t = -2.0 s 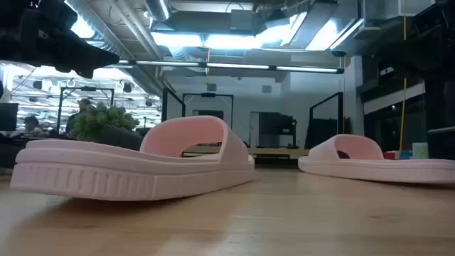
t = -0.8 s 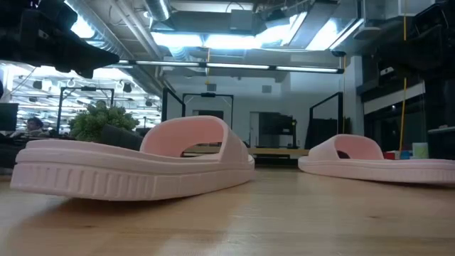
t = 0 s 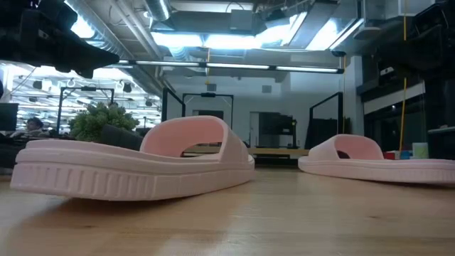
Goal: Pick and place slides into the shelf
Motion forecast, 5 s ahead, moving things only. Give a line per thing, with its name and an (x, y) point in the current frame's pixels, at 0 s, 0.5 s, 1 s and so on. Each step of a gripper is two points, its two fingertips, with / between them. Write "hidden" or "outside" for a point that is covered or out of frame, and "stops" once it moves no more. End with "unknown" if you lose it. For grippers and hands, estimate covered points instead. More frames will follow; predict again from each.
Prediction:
robot's left gripper: (118, 61)/(118, 61) (118, 61)/(118, 61) (118, 61)/(118, 61) (118, 61)/(118, 61) (118, 61)/(118, 61) (118, 61)/(118, 61) (113, 47)/(113, 47) (107, 51)/(107, 51) (113, 62)/(113, 62) (115, 63)/(115, 63) (119, 66)/(119, 66)
robot's right gripper: (380, 50)/(377, 51) (380, 50)/(377, 51) (380, 50)/(377, 51) (380, 51)/(377, 52) (379, 53)/(377, 54) (378, 54)/(376, 55) (372, 58)/(370, 59) (393, 43)/(392, 43) (370, 51)/(370, 51) (358, 47)/(358, 47) (347, 79)/(347, 79)

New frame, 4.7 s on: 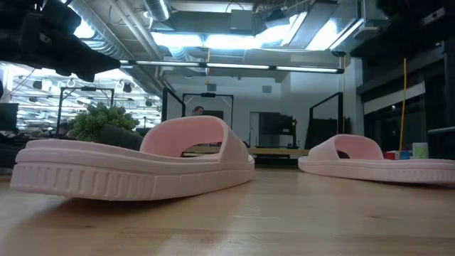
pink slide sandal: (371, 162) (371, 162) (371, 162) (371, 162) (371, 162) (371, 162) (371, 162) (371, 162) (372, 159) (365, 138) (343, 105)
robot's right gripper: (352, 59)/(352, 59) (346, 80)/(346, 80) (353, 108)/(352, 108) (354, 131)/(349, 127) (352, 135)/(345, 129) (360, 145)/(353, 138) (356, 145)/(349, 138) (354, 144)/(349, 139) (349, 140)/(349, 140) (343, 125)/(343, 124) (319, 70)/(319, 70)

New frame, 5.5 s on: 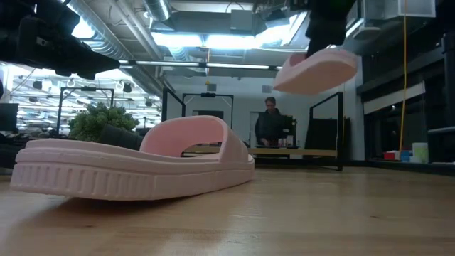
pink slide sandal: (314, 72) (310, 78) (306, 85) (305, 95) (304, 106) (304, 115) (304, 120) (306, 130) (306, 131) stops
robot's right gripper: (308, 60)/(308, 60) (301, 66)/(301, 65) (304, 73)/(304, 73) (299, 86)/(299, 86) (301, 101)/(301, 100) (302, 101)/(302, 101) (300, 108)/(300, 108) (302, 117)/(302, 116) (302, 118)/(302, 117) stops

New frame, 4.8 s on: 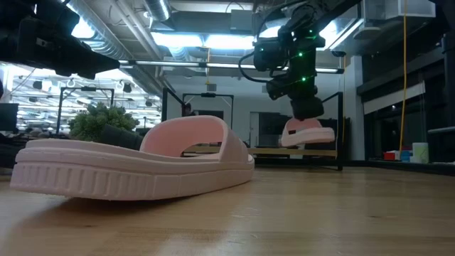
robot's right gripper: (302, 120)/(301, 119) (302, 122)/(302, 122) (303, 122)/(303, 122) (303, 122)/(303, 122) (303, 124)/(303, 123) (304, 126)/(303, 122) (303, 126)/(302, 122) (306, 123)/(305, 119) (290, 98)/(290, 95) (285, 75)/(285, 75) (281, 98)/(281, 98)

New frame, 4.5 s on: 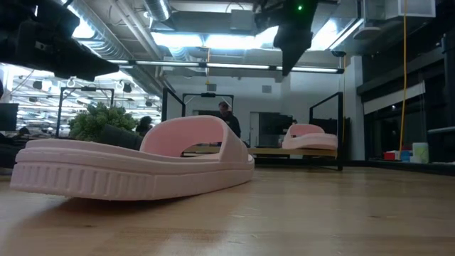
robot's left gripper: (117, 71)/(117, 71) (116, 70)/(116, 70) (113, 66)/(113, 66) (99, 48)/(99, 48) (112, 40)/(112, 40) (145, 31)/(145, 31) (166, 57)/(166, 57) (168, 52)/(168, 52) (185, 79)/(185, 79) (178, 77)/(172, 77) (180, 101)/(172, 104)
robot's right gripper: (285, 75)/(285, 75) (281, 98)/(281, 98) (303, 69)/(303, 69) (316, 78)/(316, 78) (315, 73)/(315, 73) (315, 74)/(315, 74) (315, 74)/(315, 74) (318, 79)/(318, 79) (322, 73)/(321, 74) stops

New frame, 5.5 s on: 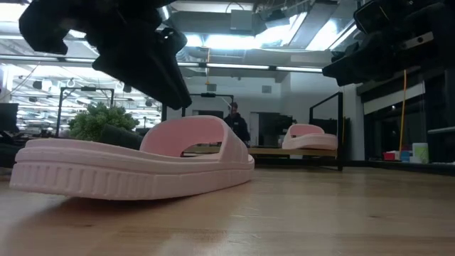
pink slide sandal: (141, 164) (141, 163) (141, 164) (141, 161) (143, 156) (160, 135) (206, 86) (239, 73) (254, 79) (259, 106) (265, 114)
robot's left gripper: (184, 106)/(176, 108) (186, 120)/(179, 125) (180, 124)/(173, 129) (179, 124)/(172, 130) (177, 126)/(176, 127) (192, 107)/(192, 107) (221, 71)/(221, 71) (239, 58)/(239, 58) (245, 72)/(245, 72) (245, 102)/(245, 102) (256, 102)/(256, 102)
robot's right gripper: (325, 72)/(324, 72) (325, 72)/(324, 72) (325, 72)/(324, 72) (325, 72)/(324, 72) (325, 72)/(324, 72) (325, 72)/(324, 72) (325, 72)/(324, 72) (326, 76)/(325, 77) (330, 87)/(329, 88) stops

